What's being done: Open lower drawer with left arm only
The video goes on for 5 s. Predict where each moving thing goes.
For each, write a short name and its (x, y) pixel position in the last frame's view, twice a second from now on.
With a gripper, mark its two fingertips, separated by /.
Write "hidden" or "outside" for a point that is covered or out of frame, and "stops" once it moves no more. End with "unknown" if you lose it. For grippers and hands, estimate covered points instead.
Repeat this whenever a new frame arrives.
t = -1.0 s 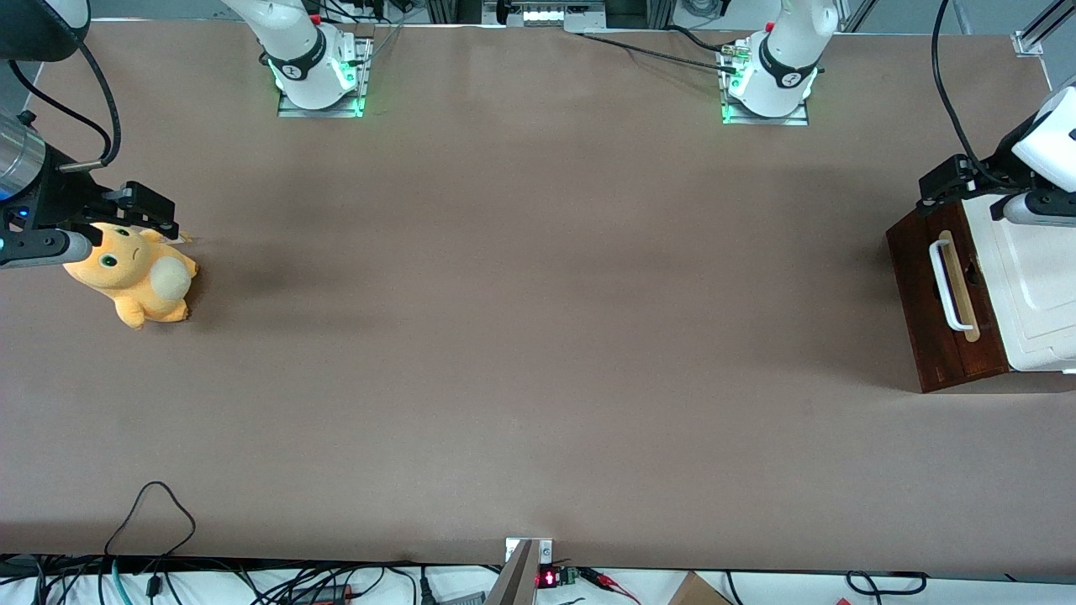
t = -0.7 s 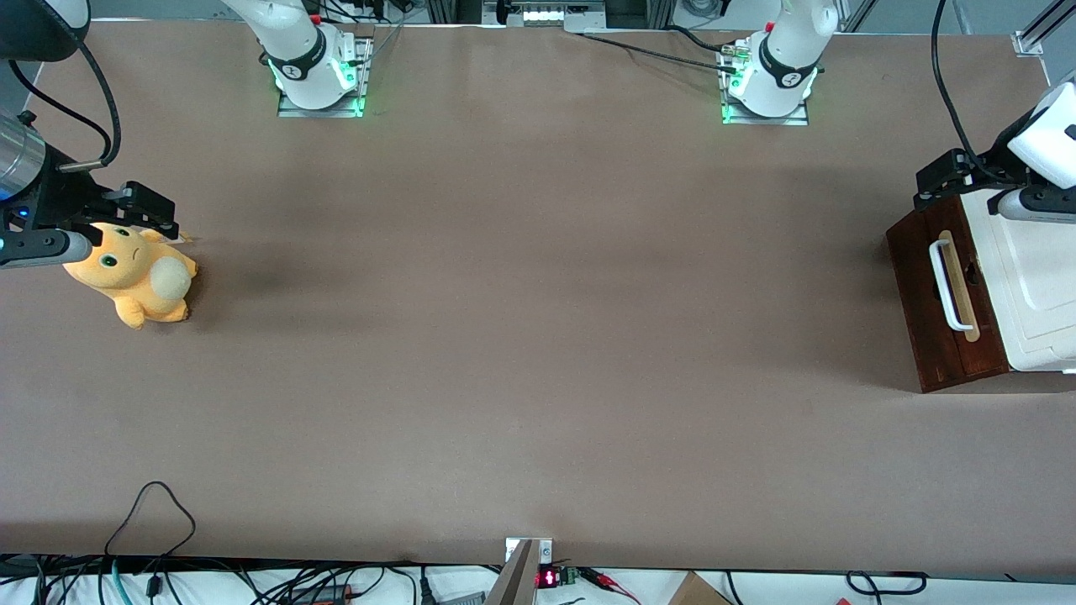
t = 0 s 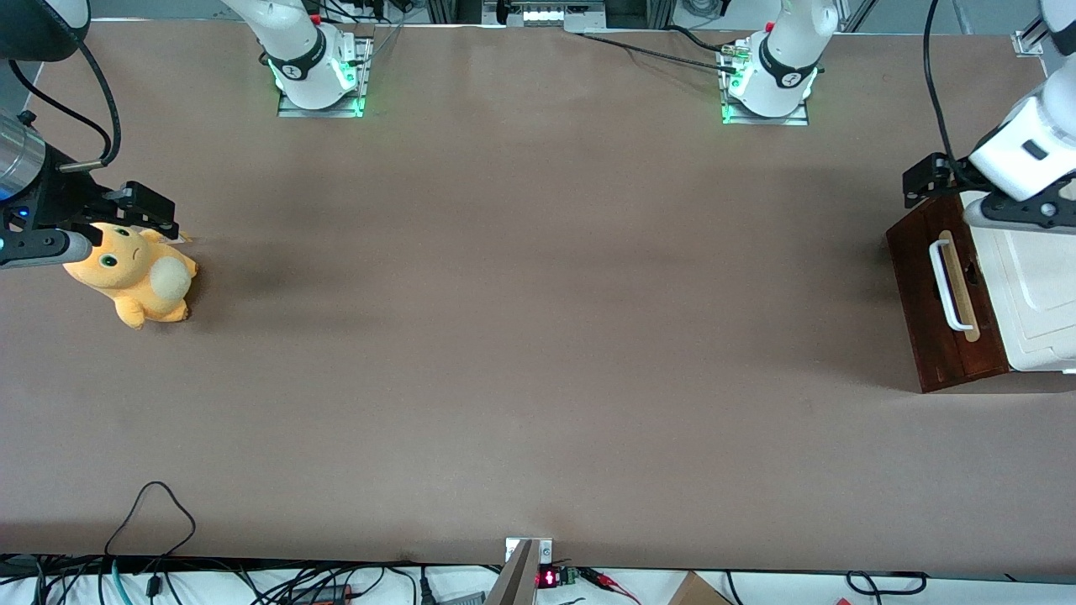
gripper: (908, 203)/(978, 208) (886, 225)/(958, 217) (881, 247)/(943, 231) (891, 247)/(952, 231) (903, 268)/(954, 257) (908, 277)/(951, 270) (936, 277)/(974, 271) (941, 276)/(966, 272) (945, 276)/(961, 273) (948, 276)/(957, 274) (943, 277)/(953, 275)

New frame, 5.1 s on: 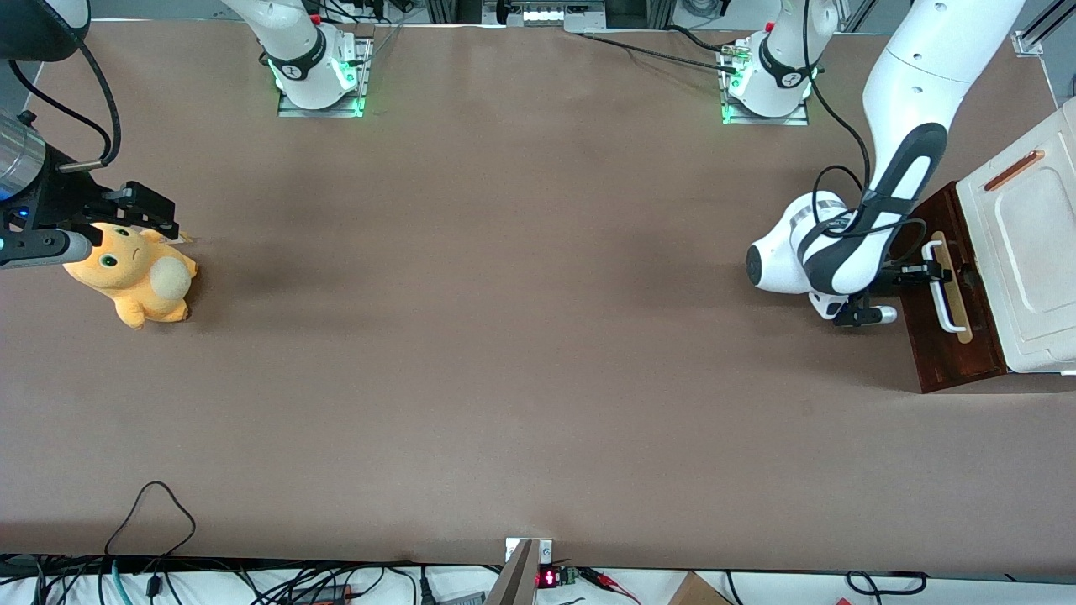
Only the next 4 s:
dark wooden drawer with white handle: (1007, 284) (987, 286) (973, 287) (964, 288) (955, 289) stops
gripper: (941, 278)/(950, 276) (914, 280)/(923, 279) (906, 281)/(914, 280) (892, 282)/(901, 281) (877, 288)/(888, 286) (839, 293)/(878, 287) (812, 264)/(876, 258) (868, 230)/(934, 233) (873, 227)/(938, 233)

